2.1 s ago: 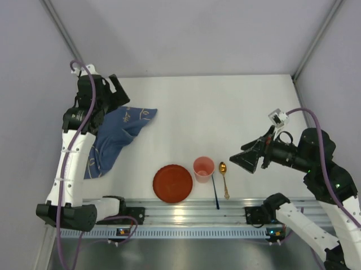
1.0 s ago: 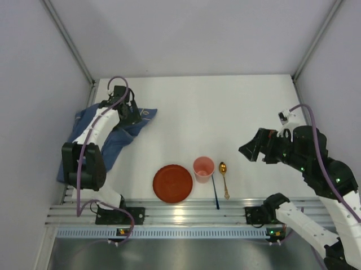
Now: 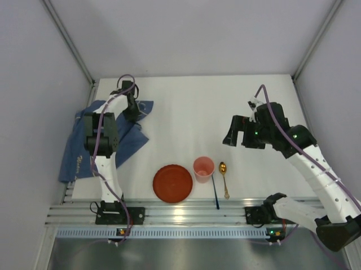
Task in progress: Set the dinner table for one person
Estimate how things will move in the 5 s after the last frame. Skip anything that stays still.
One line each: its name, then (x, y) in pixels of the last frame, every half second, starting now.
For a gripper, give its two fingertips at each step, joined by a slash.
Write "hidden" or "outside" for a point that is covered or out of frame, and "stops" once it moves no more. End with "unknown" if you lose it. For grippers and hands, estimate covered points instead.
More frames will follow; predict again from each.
blue cloth placemat: (99, 139) (123, 131) (165, 119) (195, 119) (194, 119) (193, 120) (193, 125) (190, 128) stops
pink cup: (204, 169) (204, 169) (204, 169) (204, 169) (204, 169) (204, 169) (204, 169) (204, 169) (204, 168) (208, 151) (220, 94)
robot's left gripper: (135, 122)/(135, 122) (150, 100)/(150, 100) (209, 105)/(223, 97) (176, 93)/(190, 85) (143, 132)/(159, 126) (148, 133)/(149, 132) (149, 146)/(149, 146) (142, 150)/(156, 144) (140, 149)/(155, 143) (138, 157)/(153, 152) (141, 153)/(155, 148)
robot's right gripper: (224, 142)/(243, 143) (226, 144)/(245, 145) (231, 147)/(250, 148) (230, 151)/(249, 152) (229, 152)/(248, 152) (230, 154)/(249, 154) (228, 157)/(247, 157) (224, 160)/(241, 157) (210, 165)/(225, 161) (215, 150)/(215, 150) (233, 89)/(233, 89)

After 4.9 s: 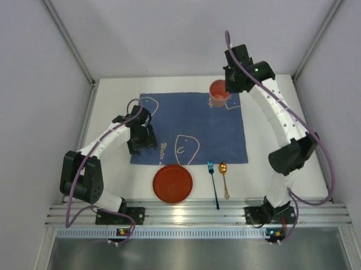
pink cup: (219, 93) (223, 100) (224, 103) stops
red plate: (173, 183) (173, 183) (173, 183) (173, 183) (174, 183) (186, 151) (186, 135) (182, 127) stops
robot's left gripper: (140, 154)/(155, 149) (140, 155)/(155, 151) (142, 156)/(156, 151) (151, 172)/(163, 170) (151, 186)/(159, 184) (167, 161)/(167, 161) (173, 131)/(173, 131) (160, 136)/(170, 134) (151, 137)/(168, 134) (148, 136)/(165, 133) (144, 137)/(162, 133)
robot's right gripper: (231, 91)/(231, 91) (235, 100)/(235, 100) (226, 100)/(238, 102) (238, 98)/(255, 102) (245, 127)/(263, 129) (249, 131)/(268, 134) (255, 146)/(274, 149) (247, 156)/(265, 157) (235, 163)/(252, 166) (226, 171)/(237, 171) (222, 179)/(229, 179)

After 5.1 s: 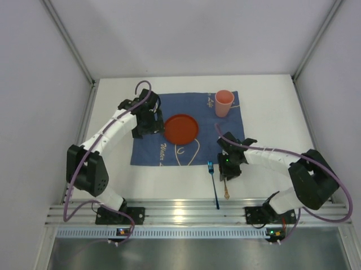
gold spoon: (225, 179) (224, 179) (219, 146) (220, 138) (219, 136) stops
blue fork: (214, 184) (214, 184) (214, 184) (214, 184) (214, 184) (214, 184) (215, 184) (214, 184) (188, 164) (153, 132) (147, 128)
robot's left gripper: (143, 138)/(161, 134) (141, 139)/(159, 135) (150, 141)/(168, 139) (151, 149)/(170, 147) (172, 164)/(190, 165) (197, 179)/(214, 180) (215, 178)/(219, 178) (217, 179)/(217, 179) (197, 161)/(197, 161) (148, 122)/(148, 122) (148, 121)/(148, 121)
robot's right gripper: (221, 179)/(227, 179) (224, 178)/(224, 178) (219, 139)/(219, 139) (221, 136)/(221, 136) (225, 135)/(242, 136) (246, 148)/(266, 151) (253, 159)/(273, 161) (255, 161)/(275, 162) (251, 161)/(272, 162) (247, 156)/(266, 159) (239, 149)/(259, 151)

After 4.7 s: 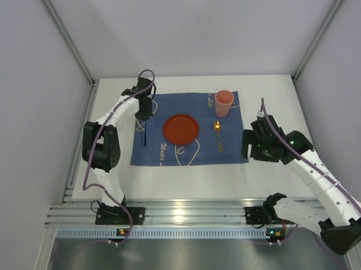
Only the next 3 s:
robot's left gripper: (146, 119)/(146, 119) (149, 124)/(150, 124) (144, 115)/(154, 115) (113, 103)/(135, 99) (92, 111)/(116, 103) (94, 123)/(117, 117) (94, 112)/(118, 108)
robot's right gripper: (243, 154)/(263, 157) (239, 149)/(261, 150) (239, 144)/(262, 145) (238, 150)/(258, 150) (233, 156)/(250, 154) (241, 156)/(258, 151) (244, 153)/(261, 150)

